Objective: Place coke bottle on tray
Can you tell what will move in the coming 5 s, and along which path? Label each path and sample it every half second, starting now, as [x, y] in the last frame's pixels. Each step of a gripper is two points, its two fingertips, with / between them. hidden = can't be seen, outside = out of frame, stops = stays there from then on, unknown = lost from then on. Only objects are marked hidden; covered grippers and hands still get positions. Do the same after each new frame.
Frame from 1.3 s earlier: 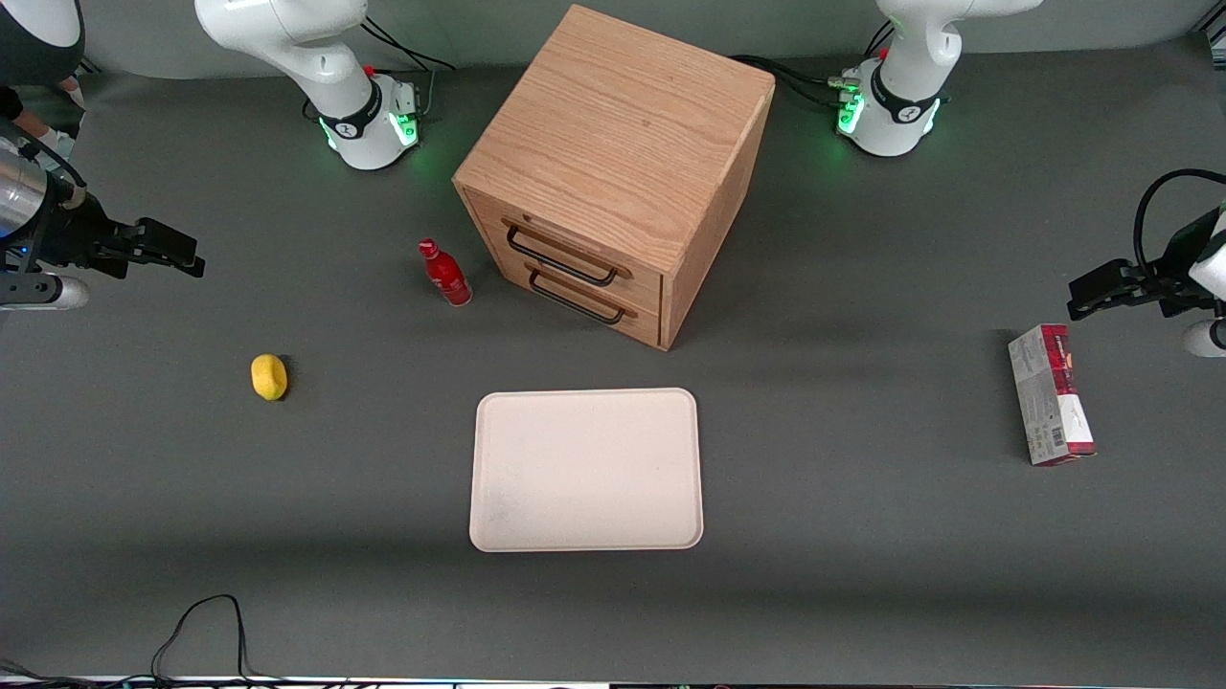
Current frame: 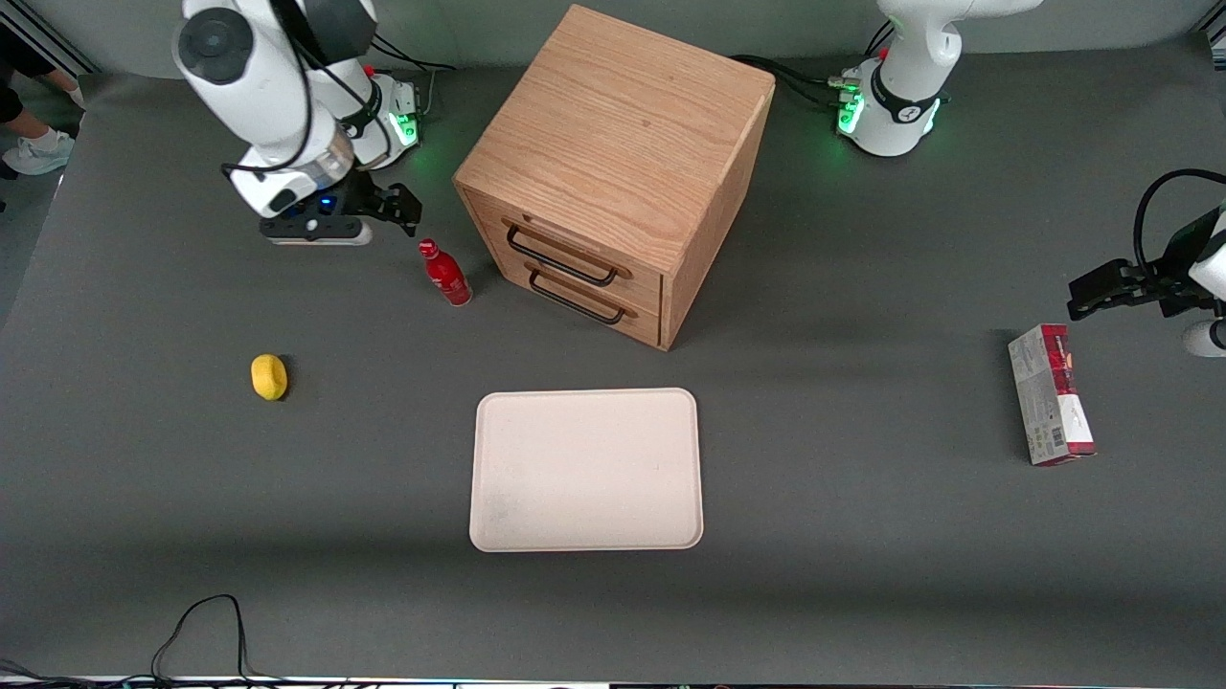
red coke bottle: [444, 274] [444, 274] [444, 274] [445, 274] [449, 276] [428, 293] [407, 309] [389, 343] [421, 447] [469, 499] [483, 504]
gripper: [353, 231]/[411, 232] [386, 251]/[439, 250] [414, 254]/[465, 252] [421, 255]/[464, 253] [432, 256]/[451, 255] [423, 252]/[443, 252] [384, 252]/[408, 251] [358, 323]/[386, 321] [389, 433]/[415, 429] [441, 487]/[465, 481] [464, 498]/[486, 492]

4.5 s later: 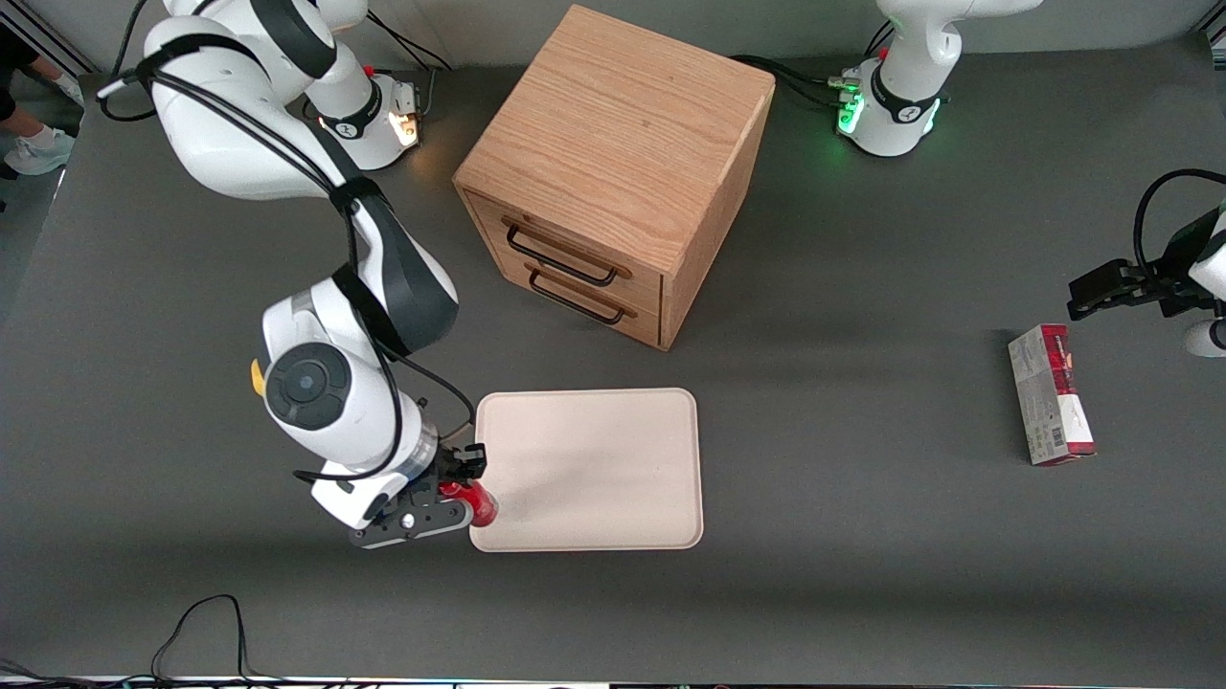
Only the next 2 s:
gripper: [443, 488]/[467, 482] [464, 498]/[486, 492] [466, 497]/[496, 489] [440, 504]/[500, 488] [320, 418]/[385, 413]

